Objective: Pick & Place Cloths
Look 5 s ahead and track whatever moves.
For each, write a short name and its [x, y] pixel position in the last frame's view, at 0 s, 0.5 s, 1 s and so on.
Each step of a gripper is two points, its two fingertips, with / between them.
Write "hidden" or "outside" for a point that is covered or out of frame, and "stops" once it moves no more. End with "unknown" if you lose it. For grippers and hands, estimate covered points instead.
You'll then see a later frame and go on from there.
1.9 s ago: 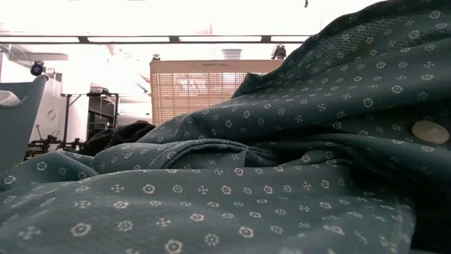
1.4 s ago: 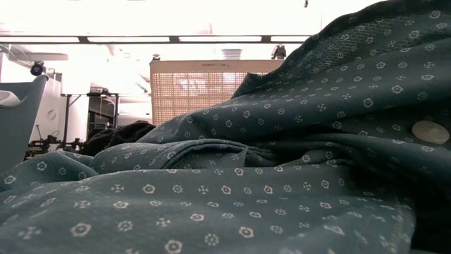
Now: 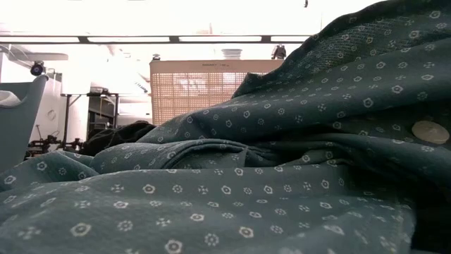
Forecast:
small black cloth: [144, 146] [144, 146] [144, 146] [144, 146] [144, 146] [144, 146] [144, 146] [144, 146] [144, 146] [144, 146] [146, 123]
left gripper: outside outside outside outside outside outside outside outside [156, 51]/[151, 3] [143, 116]/[159, 127] [149, 92]/[161, 97]

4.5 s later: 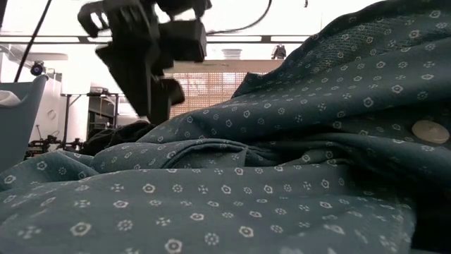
small black cloth: [144, 146] [146, 123] [148, 100] [199, 52] [223, 24] [231, 17] [264, 38] [289, 60] hidden hidden hidden
left gripper: [143, 116]/[159, 127] [149, 92]/[161, 97] [154, 67]/[162, 68] outside outside outside outside outside outside outside outside

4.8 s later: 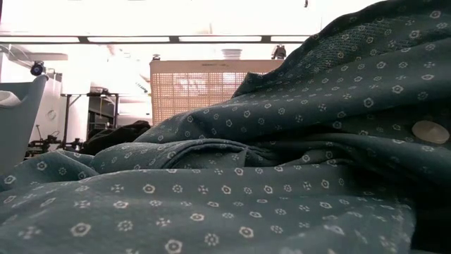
teal patterned shirt: [268, 159] [268, 159] [268, 159] [268, 159] [267, 158] [267, 157] [266, 154] [256, 143] [210, 147] [215, 119] [220, 92]
left gripper: outside outside outside [200, 84]/[216, 65] [196, 121]/[207, 118] [204, 114]/[212, 113] [211, 90]/[218, 88] [202, 16]/[207, 11] outside outside outside

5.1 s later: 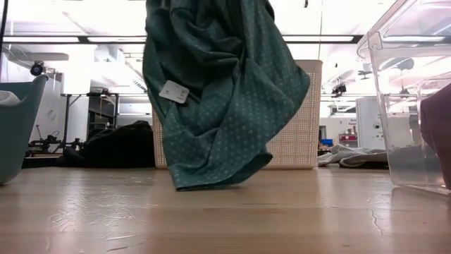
teal patterned shirt: [221, 86] [218, 76] [245, 41] [258, 33] [237, 55] [226, 92] [238, 127] [243, 141] stops
right gripper: outside outside outside outside [227, 6]/[230, 10] [230, 19]/[236, 25] [235, 42]/[246, 50] [234, 29]/[246, 39] [231, 0]/[240, 10] outside outside

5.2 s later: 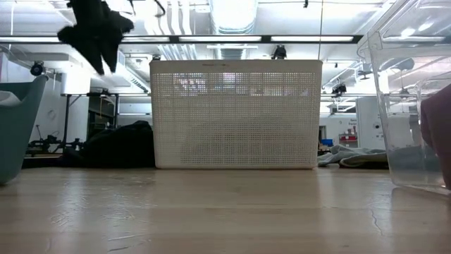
large black garment: [121, 147] [121, 147] [121, 146] [121, 145] [125, 125] [130, 96] [133, 81] [145, 71] [148, 68] [171, 55] [222, 45]
left gripper: [101, 75]/[113, 72] [103, 113]/[115, 112] [113, 135]/[123, 134] [109, 134]/[115, 134] [122, 69]/[126, 67] outside outside outside outside outside outside
right gripper: outside outside outside outside outside outside outside [210, 0]/[211, 3] [200, 5]/[202, 9] outside outside

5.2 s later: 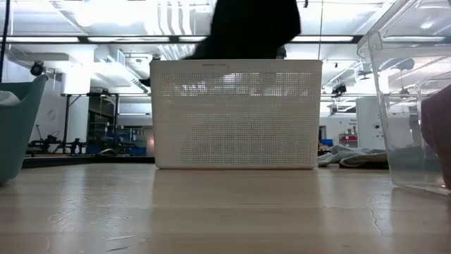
teal patterned shirt: [243, 141] [243, 141] [243, 141] [243, 141] [243, 141] [243, 141] [243, 141] [243, 141] [243, 141] [236, 128] [252, 138]
large black garment: [247, 44] [255, 70] [240, 95] [236, 100] [227, 94] [212, 95] [196, 97] [196, 97] [196, 97] [197, 76] [207, 92]
white perforated basket: [236, 114] [236, 114] [236, 114] [236, 114] [236, 114] [236, 114] [236, 114] [236, 114] [236, 114] [235, 95] [248, 109]
left gripper: outside outside [236, 76]/[241, 74] [227, 76]/[232, 74] [199, 41]/[204, 39] outside outside outside outside outside outside
right gripper: outside outside [246, 65]/[252, 69] [243, 63]/[255, 72] [236, 23]/[250, 41] [220, 9]/[229, 27] [202, 0]/[204, 18] [168, 39]/[181, 54] [156, 61]/[165, 66] [166, 34]/[171, 38] [171, 52]/[176, 56]

